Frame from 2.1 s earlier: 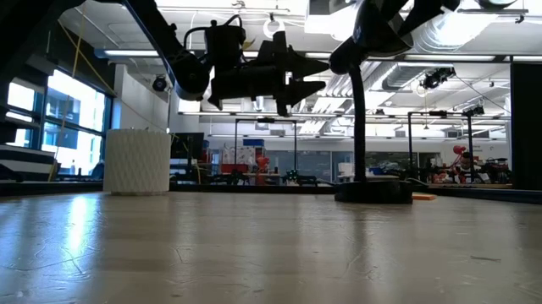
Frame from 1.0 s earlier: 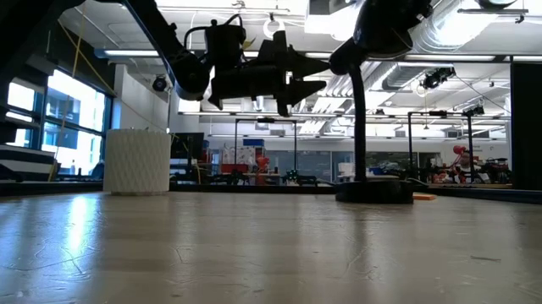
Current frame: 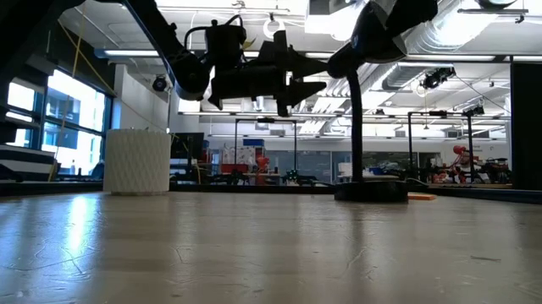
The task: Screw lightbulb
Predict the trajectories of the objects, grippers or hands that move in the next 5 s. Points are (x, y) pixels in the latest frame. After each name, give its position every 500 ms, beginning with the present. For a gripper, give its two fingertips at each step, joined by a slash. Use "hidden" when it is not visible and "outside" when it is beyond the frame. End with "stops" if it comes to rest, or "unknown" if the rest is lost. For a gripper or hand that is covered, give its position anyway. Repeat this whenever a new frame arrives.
black gooseneck desk lamp: (365, 99) (359, 98) (359, 98) (357, 98) (356, 98) (355, 99) (354, 99) stops
robot's left gripper: (326, 84)/(329, 68) (325, 86)/(329, 70) (320, 95)/(324, 79) (325, 93)/(333, 83) (322, 97)/(331, 87) stops
robot's right gripper: (384, 39)/(385, 25) (357, 18)/(372, 24) (370, 26)/(386, 32) (368, 44)/(387, 48) (358, 22)/(377, 33) (356, 27)/(379, 37) (341, 37)/(361, 44) (357, 46)/(354, 30) (358, 31)/(352, 10) (348, 31)/(368, 39) (336, 40)/(354, 49)

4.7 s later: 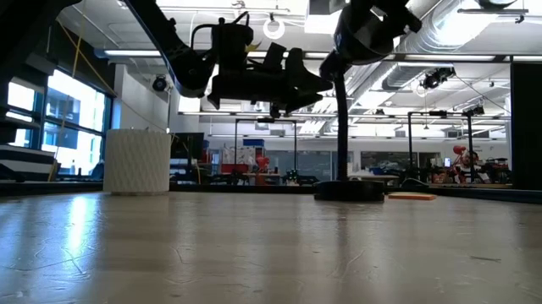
black gooseneck desk lamp: (352, 101) (350, 101) (350, 103) (348, 102) (348, 102) (348, 102) (347, 103) (346, 103) (342, 103) (337, 105) (335, 106)
robot's right gripper: (345, 42)/(365, 51) (345, 49)/(359, 51) (368, 52)/(357, 32) (358, 33)/(361, 15) (362, 25)/(381, 36) (338, 43)/(359, 53) (346, 59)/(356, 53) (373, 55)/(354, 36) (348, 41)/(367, 42) (330, 42)/(351, 51) (322, 57)/(340, 63)

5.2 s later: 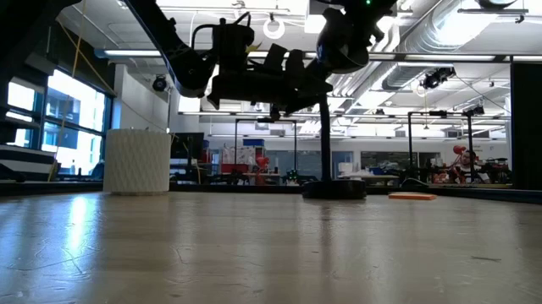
black gooseneck desk lamp: (333, 106) (335, 107) (335, 107) (335, 108) (336, 108) (336, 108) (336, 108) (336, 108) (336, 108) (337, 108) (346, 107)
robot's right gripper: (321, 59)/(337, 61) (351, 62)/(338, 42) (342, 46)/(349, 28) (328, 51)/(348, 56) (330, 60)/(345, 63) (351, 66)/(344, 48) (350, 42)/(349, 25) (344, 32)/(361, 45) (333, 47)/(351, 60) (330, 57)/(345, 65) (347, 65)/(350, 58)

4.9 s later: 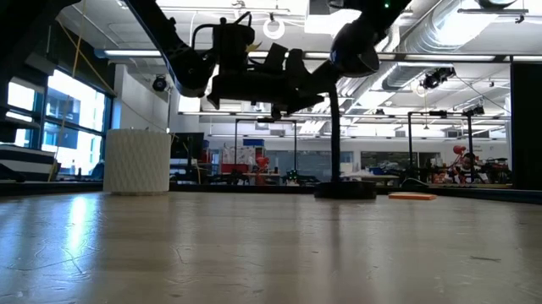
black gooseneck desk lamp: (344, 108) (353, 100) (352, 93) (345, 89) (344, 91) (346, 94) stops
robot's left gripper: (324, 99)/(333, 88) (324, 99)/(333, 88) (324, 99)/(333, 88) (315, 102)/(326, 95) (300, 105)/(311, 100) stops
robot's right gripper: (341, 62)/(348, 61) (359, 55)/(352, 40) (355, 38)/(352, 22) (349, 33)/(350, 21) (346, 33)/(352, 29) (347, 34)/(351, 29) (351, 10)/(355, 7) (361, 9)/(384, 25) (342, 19)/(364, 37) (341, 20)/(356, 30) (368, 42)/(356, 23)

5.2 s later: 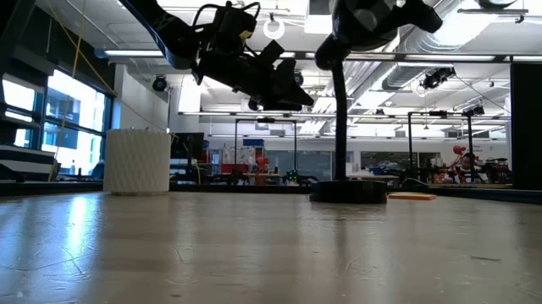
robot's right gripper: (368, 37)/(356, 18) (363, 25)/(359, 9) outside/(367, 7) (355, 15)/(379, 32) (344, 20)/(366, 35) (356, 38)/(355, 26) (370, 28)/(354, 2) (354, 10)/(368, 12) (355, 25)/(380, 36) (346, 37)/(369, 45) (356, 52)/(356, 40)

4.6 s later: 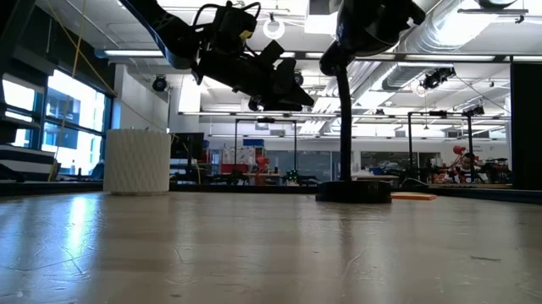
black gooseneck desk lamp: (355, 96) (352, 97) (350, 98) (349, 98) (349, 99) (351, 99) (364, 97) (373, 96) stops
robot's left gripper: (302, 108)/(312, 104) (302, 108)/(312, 104) (301, 109)/(312, 104) (302, 106)/(313, 101) (302, 106)/(313, 101) (302, 108)/(312, 103) (301, 109)/(312, 104) (313, 49)/(324, 45) (316, 45)/(326, 41) (323, 51)/(332, 47) (352, 50)/(362, 47)
robot's right gripper: (346, 40)/(367, 46) (362, 55)/(355, 38) (374, 39)/(368, 17) (361, 29)/(378, 35) (346, 33)/(362, 41) (341, 38)/(354, 43) (361, 18)/(370, 28) (366, 22)/(374, 31) (366, 22)/(371, 29) (383, 38)/(368, 25) (384, 35)/(368, 17)

